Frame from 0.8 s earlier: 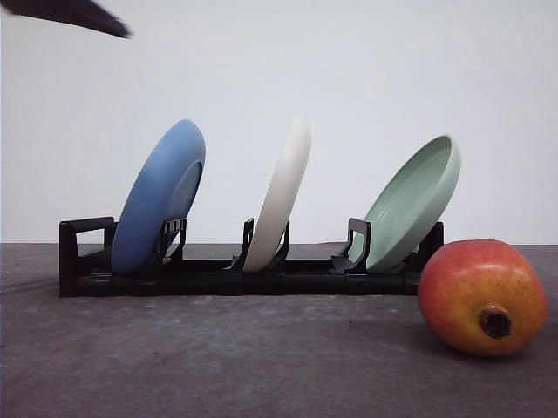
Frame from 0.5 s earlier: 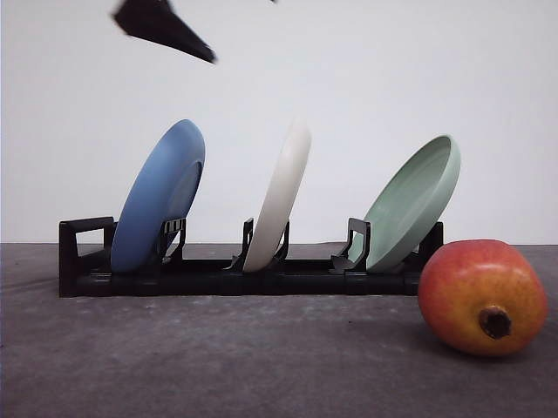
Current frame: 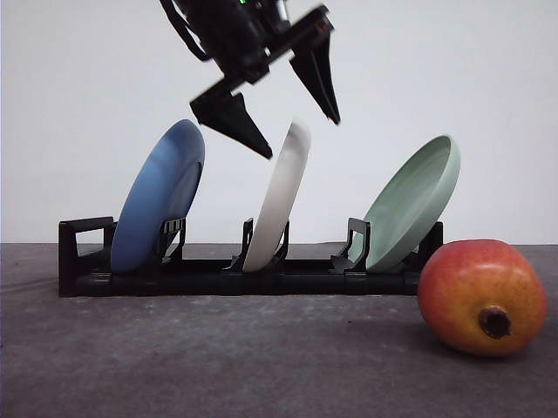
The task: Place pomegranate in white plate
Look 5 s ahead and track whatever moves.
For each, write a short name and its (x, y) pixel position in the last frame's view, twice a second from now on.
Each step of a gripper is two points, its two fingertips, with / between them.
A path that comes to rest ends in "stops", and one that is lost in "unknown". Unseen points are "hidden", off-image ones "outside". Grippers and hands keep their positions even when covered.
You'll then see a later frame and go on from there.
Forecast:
white plate: (279, 195) (279, 195) (278, 192) (288, 73) (164, 16) (112, 94) (145, 226) (178, 343) (183, 349) stops
robot's left gripper: (302, 156)/(349, 128) (336, 154)/(337, 154) (334, 149)/(334, 149) outside outside (173, 63)/(173, 63) (231, 222)/(231, 222) (289, 415)/(289, 415) (271, 277)/(351, 335) outside outside
robot's right gripper: outside outside outside outside outside outside outside outside outside outside (473, 136)/(556, 185)

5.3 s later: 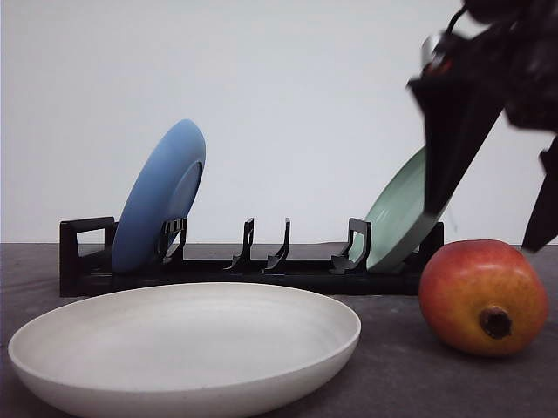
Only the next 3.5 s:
red-orange pomegranate: (482, 298) (440, 264) (371, 209) (239, 229) (203, 303) stops
robot's right gripper: (437, 221)/(521, 257) (437, 324)/(519, 345) (397, 254)/(451, 272) (161, 265)/(225, 282) (131, 344)/(216, 353) (123, 308)/(233, 326) outside/(361, 39) outside

